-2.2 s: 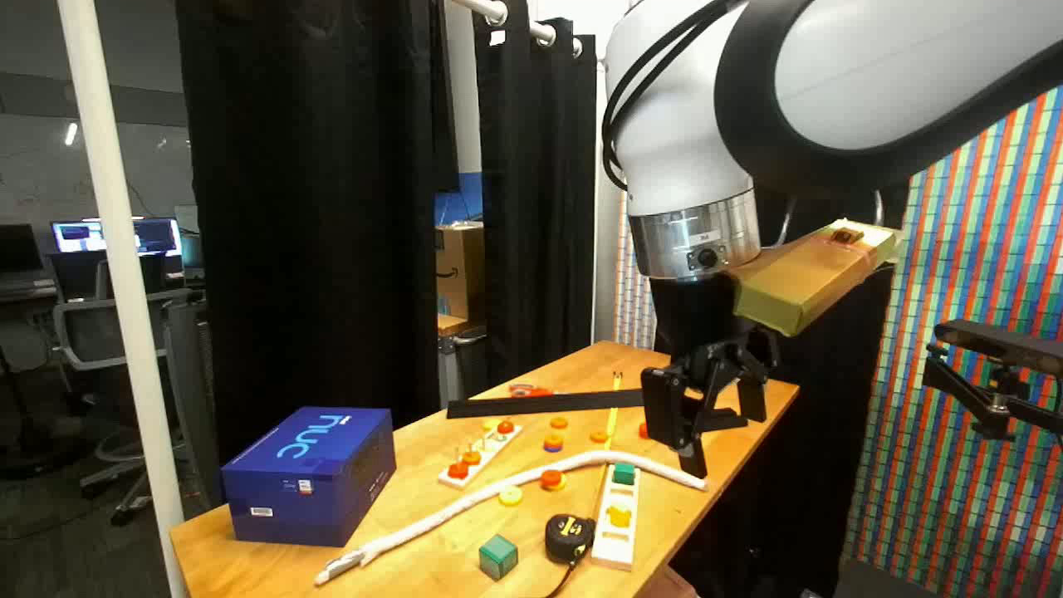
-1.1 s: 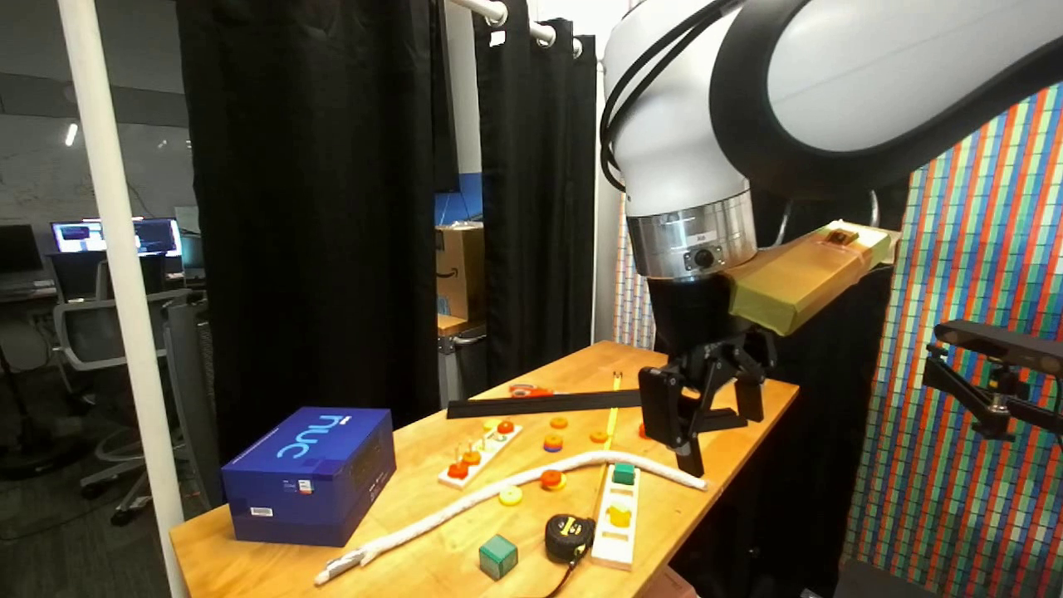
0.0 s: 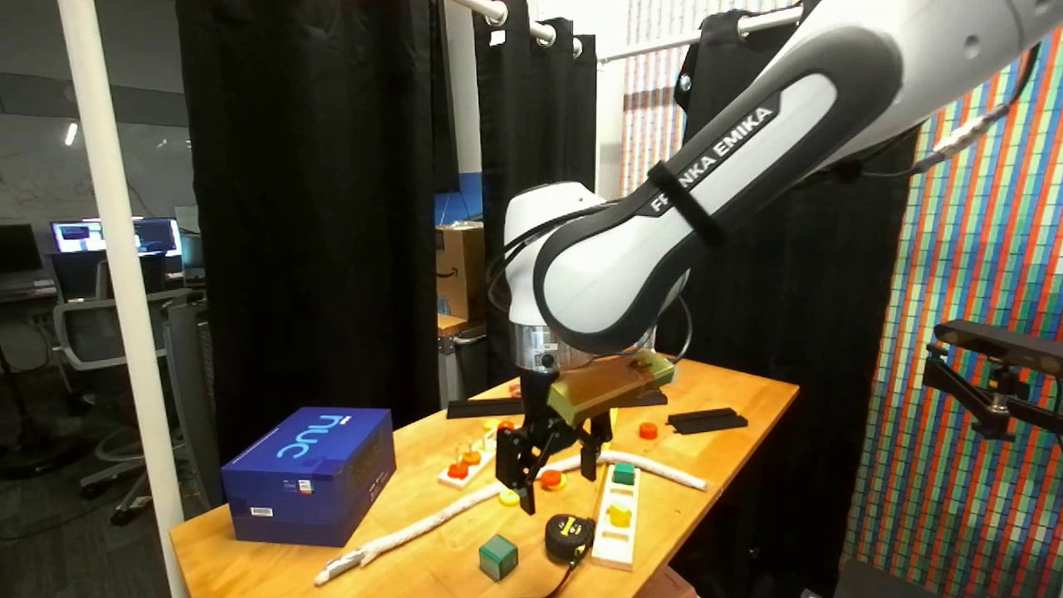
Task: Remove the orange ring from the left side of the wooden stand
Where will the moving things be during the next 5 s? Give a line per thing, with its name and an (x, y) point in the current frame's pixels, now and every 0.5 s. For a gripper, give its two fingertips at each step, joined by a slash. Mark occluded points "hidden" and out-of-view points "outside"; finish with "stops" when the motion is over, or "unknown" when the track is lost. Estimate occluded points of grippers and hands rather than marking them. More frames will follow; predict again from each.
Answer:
gripper: (588, 476)/(533, 508) (538, 466)/(485, 488) (511, 468)/(459, 481) (490, 469)/(439, 477) (485, 464)/(435, 470) (491, 460)/(444, 465) (493, 465)/(446, 471) (490, 459)/(442, 465) (491, 461)/(443, 466) (489, 461)/(447, 467) (479, 466)/(458, 468)

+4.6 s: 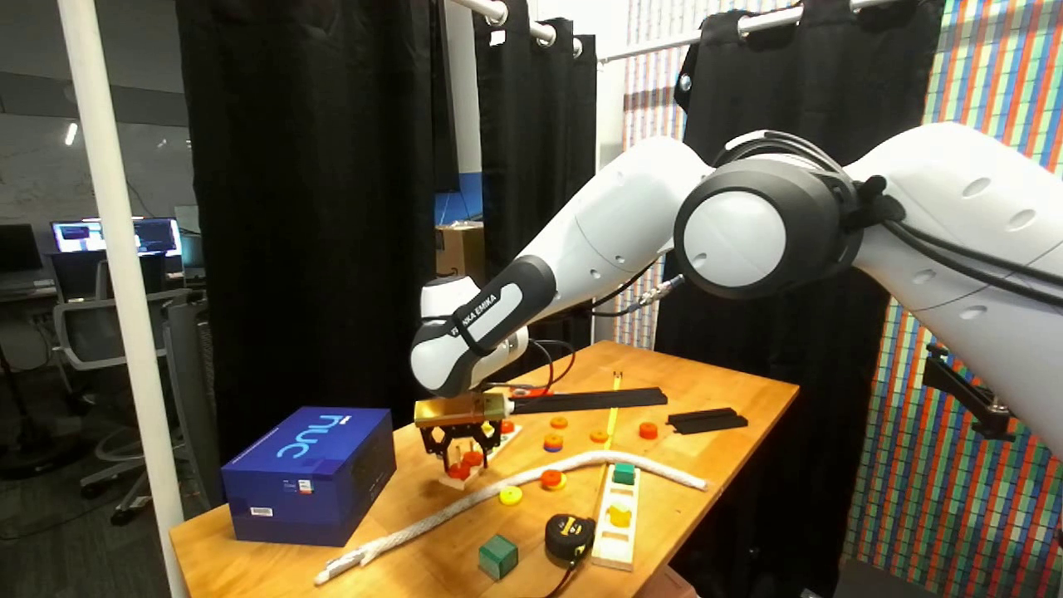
orange ring: (458, 470) (460, 468) (460, 465) (450, 448) (447, 422) (478, 415) (510, 409) (521, 427) (529, 444) (529, 458) (531, 465)
gripper: (487, 463)/(450, 467) (479, 466)/(458, 468) (475, 460)/(454, 463) (463, 447)/(442, 449) (459, 421)/(438, 423) (489, 392)/(469, 393) (521, 407)/(502, 408) (542, 429)/(522, 431) (541, 444)/(521, 445) (544, 456)/(524, 456) (556, 461)/(519, 460)

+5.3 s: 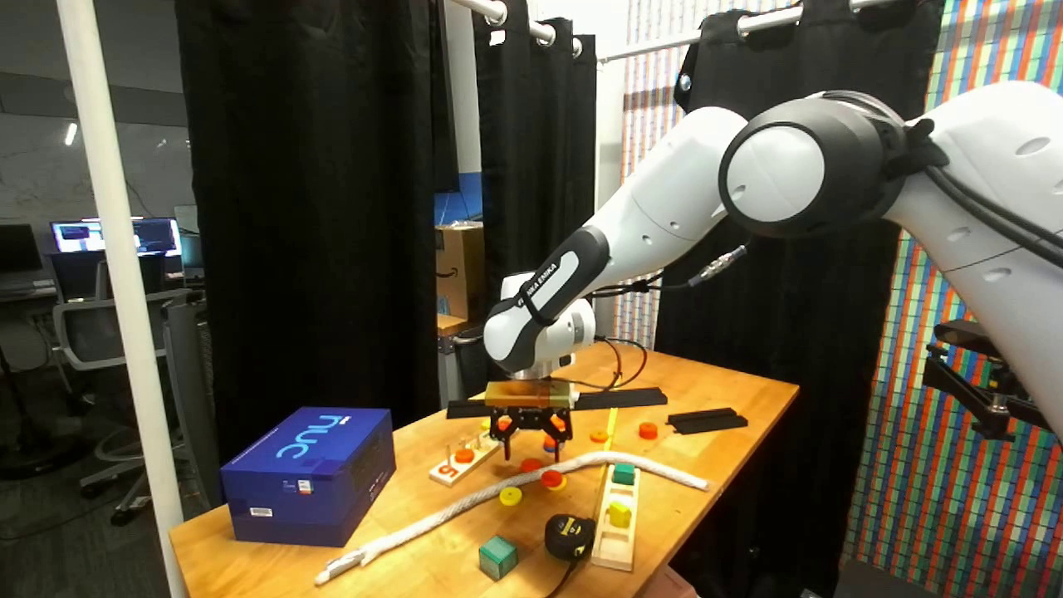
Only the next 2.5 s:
gripper: (557, 458)/(512, 458) (529, 419)/(481, 420) (534, 348)/(478, 355) (610, 281)/(555, 289) (721, 239)/(688, 241) (758, 246)/(731, 248)

